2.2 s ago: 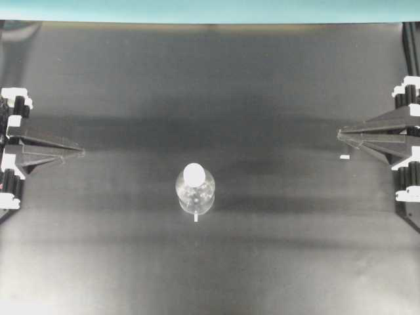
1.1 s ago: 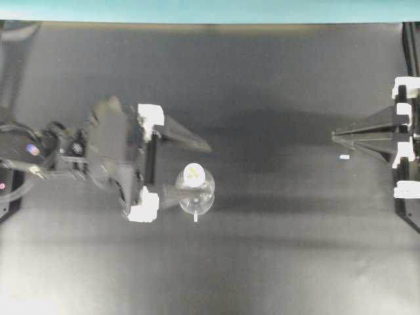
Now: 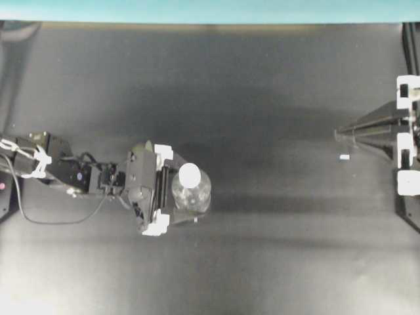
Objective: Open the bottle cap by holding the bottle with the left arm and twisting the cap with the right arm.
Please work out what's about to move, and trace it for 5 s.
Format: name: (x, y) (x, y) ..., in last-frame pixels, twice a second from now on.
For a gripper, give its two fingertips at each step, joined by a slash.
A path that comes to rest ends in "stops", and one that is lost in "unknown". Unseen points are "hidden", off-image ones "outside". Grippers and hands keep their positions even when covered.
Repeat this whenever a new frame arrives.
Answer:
robot's right gripper: (342, 138)/(342, 132) (336, 161)/(336, 154) (289, 187)/(304, 145) (236, 193)/(227, 143) (202, 190)/(178, 146) (198, 192)/(185, 146) (173, 182)/(201, 145) (173, 189)/(201, 153) (181, 187)/(202, 161) (191, 186)/(198, 163) (196, 187)/(188, 164)

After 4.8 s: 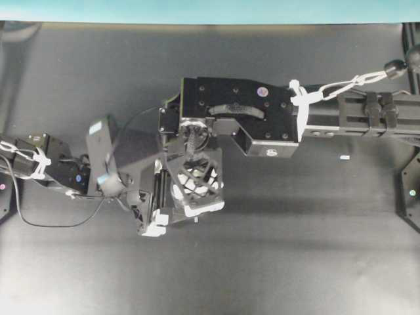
robot's right gripper: (196, 191)/(191, 168) (196, 187)/(188, 165) (204, 190)/(189, 146) (204, 201)/(219, 152) (171, 200)/(206, 164) (174, 178)/(207, 149) (180, 194)/(202, 171) (188, 189)/(204, 169) (196, 191)/(193, 166) (197, 190)/(188, 166) (206, 200)/(190, 154)

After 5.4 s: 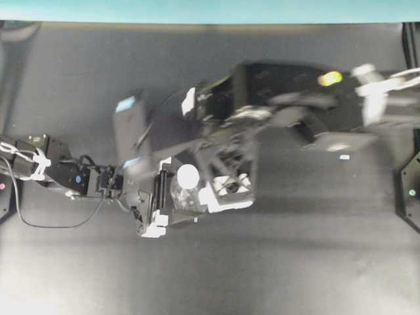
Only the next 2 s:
robot's right gripper: (213, 194)/(204, 144) (219, 190)/(214, 137) (232, 192)/(231, 141) (237, 194)/(236, 143) (235, 194)/(235, 145)

